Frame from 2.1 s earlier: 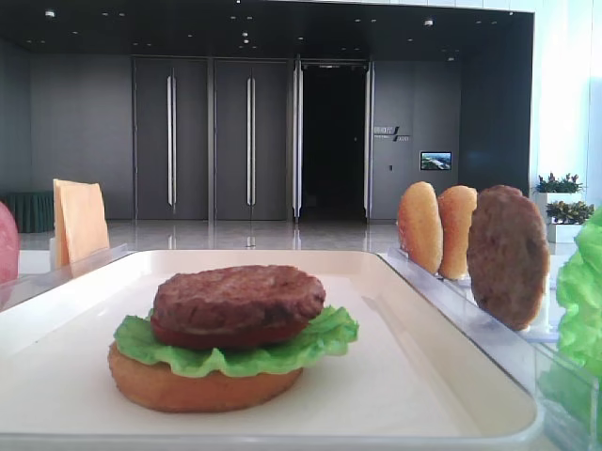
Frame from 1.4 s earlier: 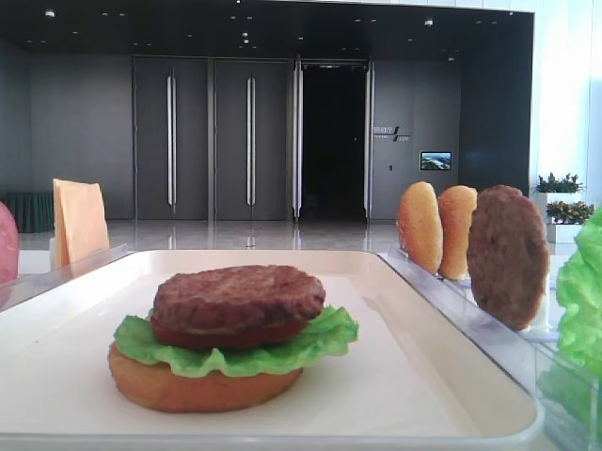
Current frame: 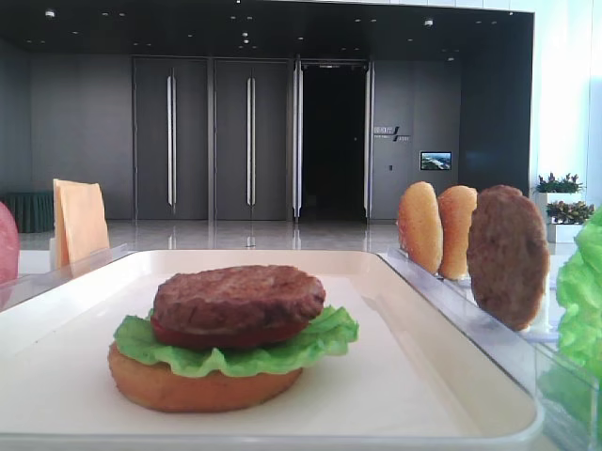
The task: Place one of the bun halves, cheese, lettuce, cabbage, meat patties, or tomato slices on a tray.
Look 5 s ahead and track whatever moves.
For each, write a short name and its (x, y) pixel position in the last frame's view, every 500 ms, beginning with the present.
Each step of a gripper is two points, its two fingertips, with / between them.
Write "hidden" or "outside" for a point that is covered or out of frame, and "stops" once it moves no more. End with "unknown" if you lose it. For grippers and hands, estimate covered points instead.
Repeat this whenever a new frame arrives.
robot's left gripper: outside outside outside outside outside outside (49, 141)/(98, 143) (75, 150)/(125, 150) (69, 158)/(119, 159) (73, 187)/(123, 188) (85, 189)/(135, 187)

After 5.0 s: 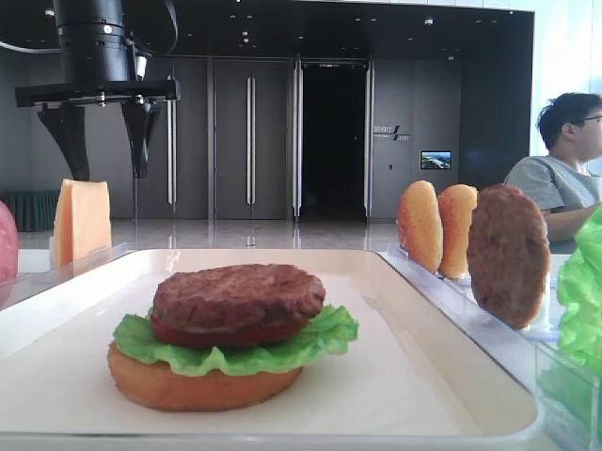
robot's left gripper: (87, 189)/(137, 187) (92, 189)/(142, 186) (107, 173)/(156, 167) (106, 174)/(155, 169) (91, 172)/(140, 169) (78, 181)/(128, 178) (76, 181)/(126, 179) (83, 202)/(134, 198) (92, 203)/(142, 197) (92, 184)/(142, 178) (92, 184)/(142, 178)

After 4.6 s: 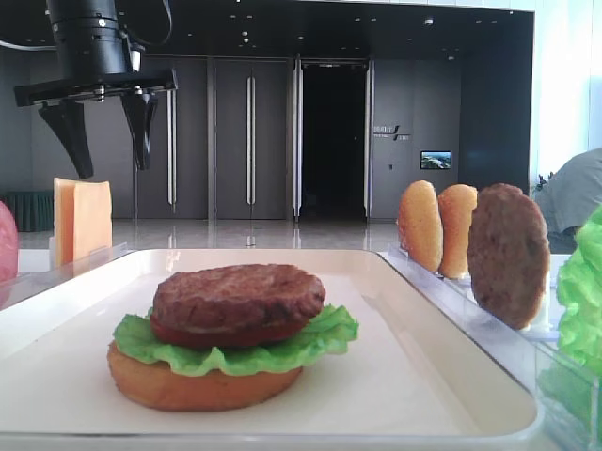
orange cheese slice: (92, 224) (92, 224) (92, 224) (93, 224) (96, 226) (102, 226) (107, 182) (85, 135) (57, 136) hidden hidden
robot's left gripper: (92, 184)/(142, 178) (92, 184)/(142, 178) (91, 189)/(141, 184) (91, 208)/(141, 203) (102, 210)/(131, 207) (119, 208)/(121, 208) (118, 150)/(120, 149) (96, 101)/(98, 101) (15, 79)/(17, 79) outside outside

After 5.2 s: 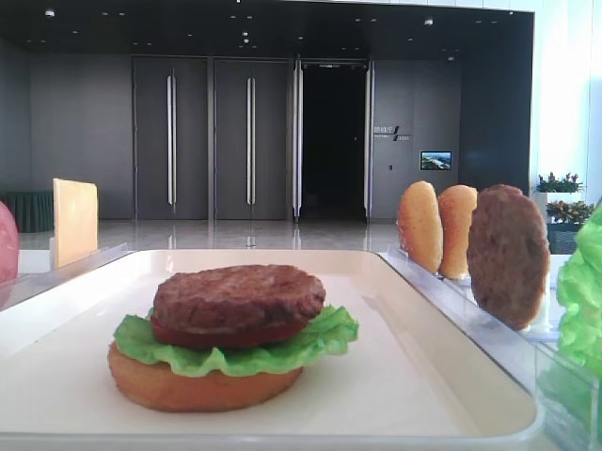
orange cheese slice: hidden (134, 57) (156, 117) (182, 149) (199, 153) (204, 154) (234, 179) (256, 204) (261, 220) (251, 231) (235, 240)
robot's left gripper: outside (96, 0)/outside (125, 56)/(127, 54) (141, 114)/(143, 111) (173, 95)/(174, 92) (168, 106)/(169, 103) (203, 129)/(204, 126) (221, 168)/(222, 165) (223, 174)/(224, 171) (209, 197)/(225, 165) (197, 217)/(232, 151)

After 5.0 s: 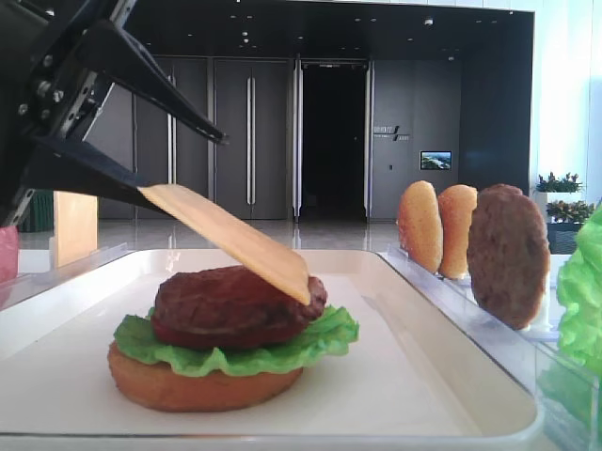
orange cheese slice: (237, 238) (214, 263) (214, 281) stops
robot's left gripper: (200, 213)/(232, 151) (165, 256)/(217, 180) (96, 277)/(165, 216) (115, 154)/(170, 120) (27, 64)/(80, 59) outside outside outside outside stops

